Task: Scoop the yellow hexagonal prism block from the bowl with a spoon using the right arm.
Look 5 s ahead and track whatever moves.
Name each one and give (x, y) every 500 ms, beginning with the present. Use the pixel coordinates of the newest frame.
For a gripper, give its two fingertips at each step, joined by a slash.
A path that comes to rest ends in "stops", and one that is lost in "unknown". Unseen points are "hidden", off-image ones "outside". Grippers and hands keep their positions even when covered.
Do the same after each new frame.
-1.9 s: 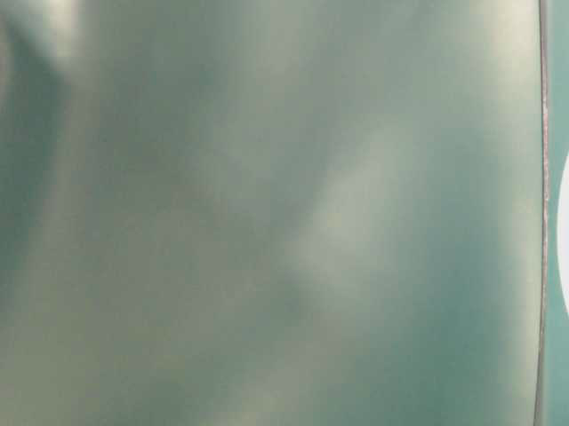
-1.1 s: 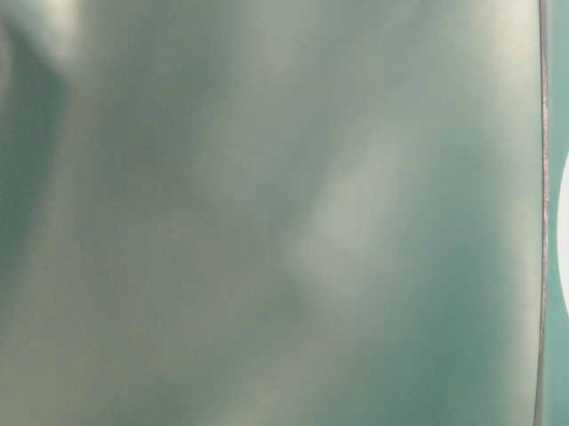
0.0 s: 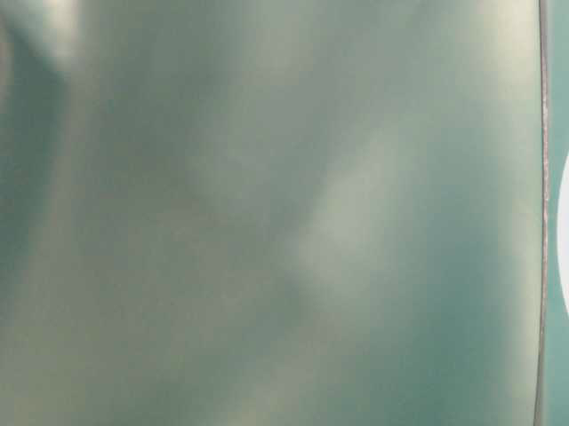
red plastic spoon: hidden hidden hidden hidden hidden hidden hidden hidden (477, 75) (486, 85) (503, 104)
robot's right gripper: outside outside outside outside outside outside outside outside outside (423, 63)/(440, 66) (430, 92)/(446, 89)

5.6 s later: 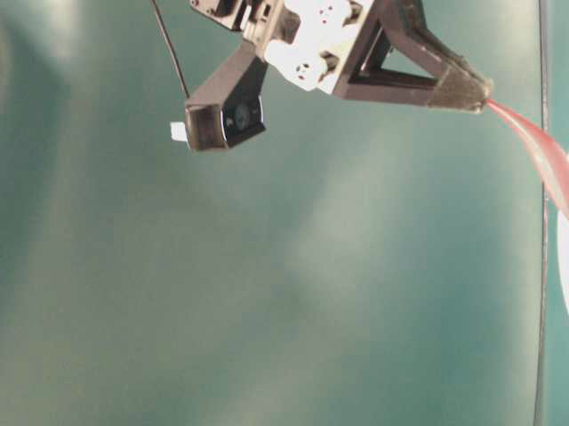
red plastic spoon: (523, 127) (541, 123) (553, 121) hidden hidden hidden hidden hidden hidden (459, 220) (429, 217)
yellow hexagonal prism block: hidden hidden hidden hidden hidden hidden hidden hidden hidden (460, 286) (429, 277)
robot's right gripper: (468, 103)/(481, 92) (494, 104)/(499, 87) (538, 115)/(538, 96) outside outside outside/(567, 201) (565, 236)/(561, 211) (561, 210)/(559, 187) (528, 192)/(531, 173) (451, 194)/(463, 179) (341, 180)/(365, 170)

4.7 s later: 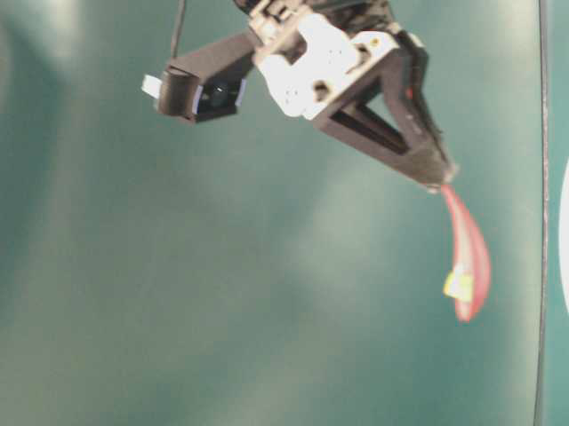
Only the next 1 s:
red plastic spoon: (459, 220) (409, 215) (369, 211)
yellow hexagonal prism block: (460, 286) (409, 271) (367, 258)
robot's right gripper: (413, 190)/(430, 177) (323, 177)/(349, 167) (324, 176)/(351, 167)

